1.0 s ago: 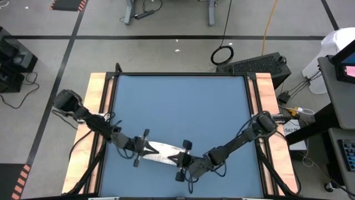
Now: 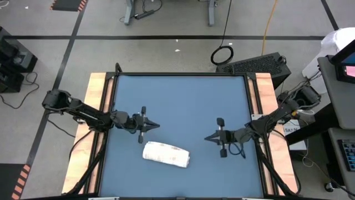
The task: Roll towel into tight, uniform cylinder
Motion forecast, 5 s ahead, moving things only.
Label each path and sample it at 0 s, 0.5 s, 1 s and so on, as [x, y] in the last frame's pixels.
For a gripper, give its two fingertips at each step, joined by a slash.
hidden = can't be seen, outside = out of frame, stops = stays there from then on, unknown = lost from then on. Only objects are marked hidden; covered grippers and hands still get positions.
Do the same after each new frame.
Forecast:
robot's left gripper: [161, 127]/[161, 127] [154, 123]/[154, 124] [153, 119]/[153, 120] [148, 117]/[148, 118] [143, 116]/[143, 117] [139, 116]/[139, 117] stops
robot's right gripper: [204, 139]/[204, 139] [211, 135]/[211, 135] [210, 131]/[210, 131] [214, 124]/[214, 124] [218, 121]/[218, 121] [220, 121]/[220, 121] [222, 118]/[222, 118] stops

